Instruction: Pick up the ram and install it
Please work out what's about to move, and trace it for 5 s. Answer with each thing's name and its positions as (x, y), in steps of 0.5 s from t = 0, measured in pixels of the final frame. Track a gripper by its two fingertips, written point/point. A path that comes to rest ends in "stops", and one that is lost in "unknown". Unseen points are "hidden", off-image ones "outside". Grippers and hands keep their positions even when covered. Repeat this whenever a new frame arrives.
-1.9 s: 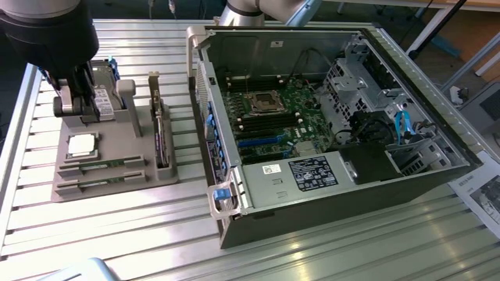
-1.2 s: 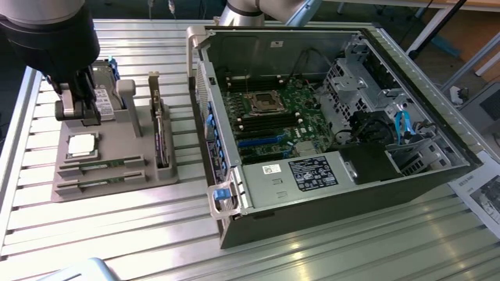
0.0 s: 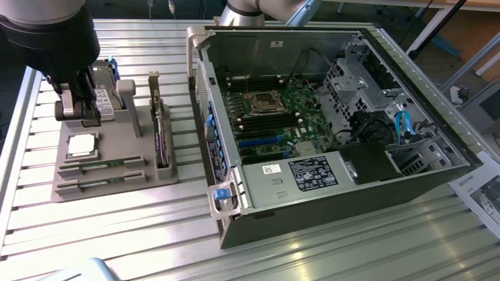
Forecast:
black two-finger gripper: (91, 126)/(92, 120) (91, 130)/(92, 120) (91, 134)/(92, 124) (92, 140)/(93, 130) (93, 144)/(94, 134) (93, 144)/(94, 134) (95, 148)/(96, 137) (98, 151)/(98, 141) (99, 155)/(100, 144) (101, 158)/(102, 148) (103, 161)/(104, 150)

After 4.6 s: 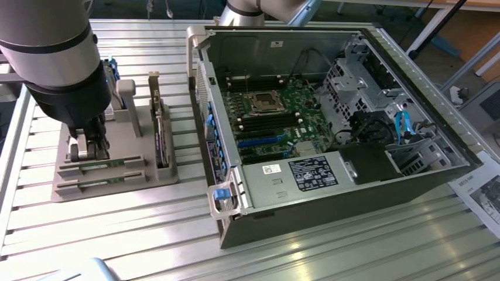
black two-finger gripper: (102, 158)/(102, 148) (103, 161)/(104, 151) (105, 164)/(105, 154) (105, 164)/(106, 154) (105, 164)/(106, 154) (106, 166)/(107, 156) (108, 169)/(108, 160) (108, 172)/(109, 163) (109, 174)/(110, 165) stops

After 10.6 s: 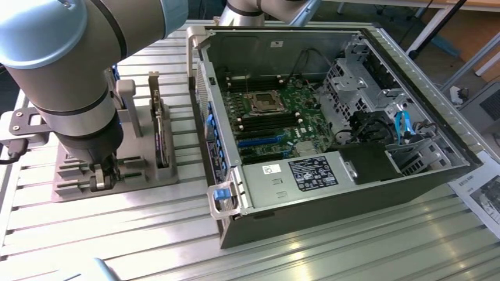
green RAM stick: (100, 182) (100, 182) (100, 182) (99, 181) (97, 179) (96, 176) (93, 172) (91, 167) (87, 163) (84, 158) (80, 153)
black two-finger gripper: (112, 180)/(112, 177) (112, 180)/(112, 177) (112, 180)/(112, 177) (111, 178)/(111, 176) (110, 176)/(110, 174) (109, 173)/(109, 171) (107, 169)/(107, 167) (105, 165)/(105, 163) (103, 161)/(103, 159) (99, 156)/(99, 153) (96, 150)/(96, 148)

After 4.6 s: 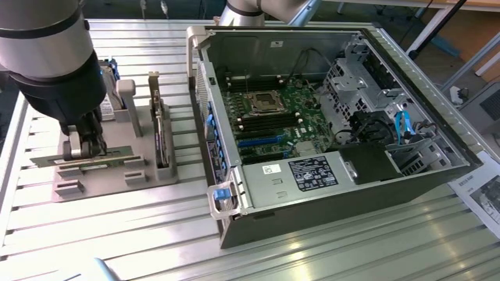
green RAM stick: (83, 157) (79, 152) (75, 146) (70, 140) (66, 134) (61, 128) (54, 120) (48, 113) (45, 108) (45, 108) (51, 108)
black two-finger gripper: (98, 155)/(98, 152) (95, 149)/(95, 147) (91, 144)/(92, 142) (87, 138)/(88, 135) (84, 132)/(84, 130) (79, 125)/(80, 122) (74, 116)/(75, 113) (70, 109)/(71, 106) (68, 105)/(69, 102) (68, 105)/(69, 102) (73, 105)/(74, 102)

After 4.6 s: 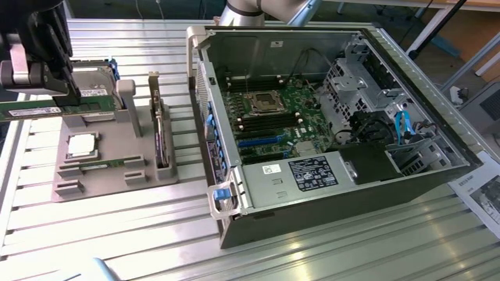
green RAM stick: (45, 108) (52, 108) (59, 107) (65, 107) (72, 106) (80, 106) (89, 105) (98, 104) (110, 104) (122, 103) (134, 102)
black two-finger gripper: (68, 105)/(69, 102) (74, 105)/(75, 102) (81, 105)/(81, 102) (87, 104)/(88, 101) (93, 104)/(94, 101) (102, 103)/(102, 100) (110, 102)/(111, 99) (119, 101)/(120, 98) (130, 101)/(131, 98) (142, 100)/(142, 97) (153, 99)/(154, 96)

